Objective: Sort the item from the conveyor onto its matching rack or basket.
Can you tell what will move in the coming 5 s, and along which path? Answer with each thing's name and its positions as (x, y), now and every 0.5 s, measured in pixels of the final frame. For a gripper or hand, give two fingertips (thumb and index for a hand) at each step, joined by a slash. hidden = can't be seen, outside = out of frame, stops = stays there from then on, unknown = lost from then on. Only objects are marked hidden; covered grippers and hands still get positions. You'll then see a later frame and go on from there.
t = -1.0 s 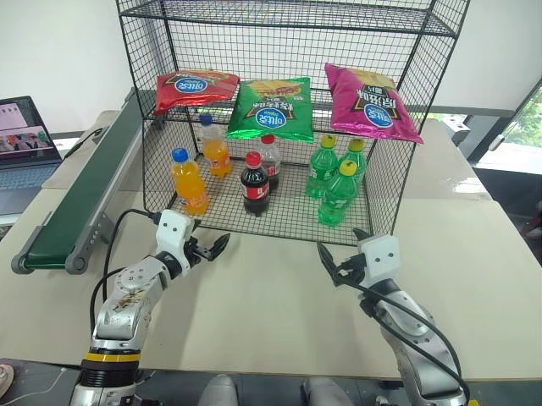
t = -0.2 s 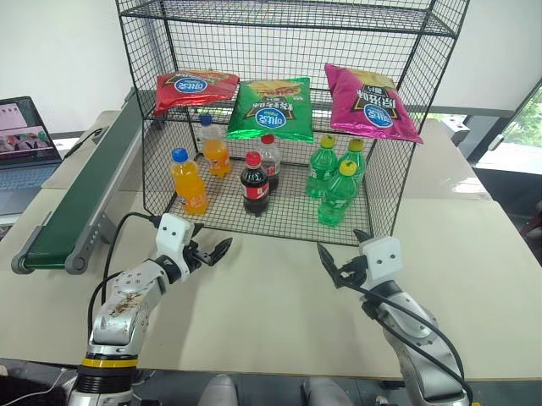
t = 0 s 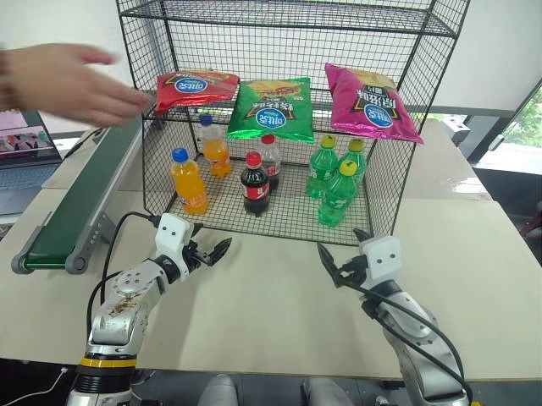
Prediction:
red chip bag: (195, 89) (66, 46) (124, 79) (124, 105) (114, 125) (104, 148) (88, 172) (79, 188) (65, 206) (58, 218) (49, 233)
left gripper: (202, 224)/(231, 238) (203, 221)/(232, 235) (202, 221)/(232, 235) (190, 217)/(219, 229) (108, 190)/(117, 188) (33, 213)/(43, 246) (33, 225)/(50, 257) (32, 228)/(50, 260) (47, 233)/(57, 257) (45, 237)/(52, 254) (22, 243)/(38, 275)
right gripper: (318, 243)/(353, 229) (318, 242)/(353, 228) (318, 242)/(353, 228) (312, 238)/(348, 221) (274, 227)/(300, 192) (246, 225)/(263, 177) (240, 224)/(253, 174) (240, 223)/(253, 173) (240, 223)/(253, 173) (240, 223)/(252, 173) (237, 224)/(249, 173)
human hand: (115, 58)/(152, 100) (20, 32)/(29, 57) (119, 88)/(110, 78) (78, 113)/(79, 120) outside outside outside outside outside outside outside

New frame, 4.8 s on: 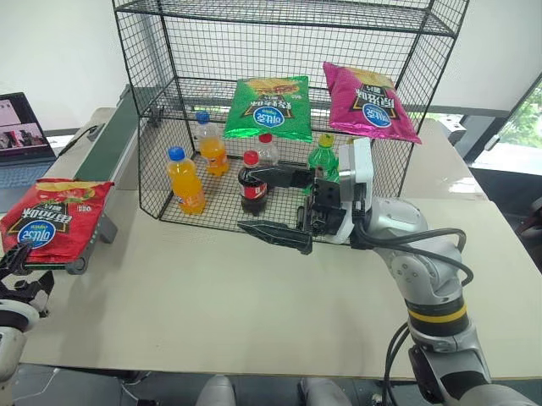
red chip bag: (55, 221) (41, 252) (31, 220) (128, 83) (160, 71) (170, 86) (169, 94) (179, 95) (189, 95) (199, 92) (202, 89)
left gripper: (30, 241)/(49, 271) (11, 246)/(20, 281) (3, 215)/(8, 240) (108, 56)/(107, 81) (152, 53)/(153, 70) (174, 82)/(177, 91) (167, 85)/(170, 94) (170, 85)/(173, 93) (173, 85)/(177, 92) (171, 75)/(183, 85) (165, 58)/(183, 91)
right gripper: (237, 223)/(249, 173) (236, 224)/(248, 173) (238, 219)/(251, 169) (252, 175)/(280, 130) (260, 156)/(296, 113) (266, 148)/(307, 106) (268, 151)/(307, 110) (266, 147)/(308, 106) (265, 144)/(308, 102) (265, 136)/(310, 94) (266, 130)/(313, 88)

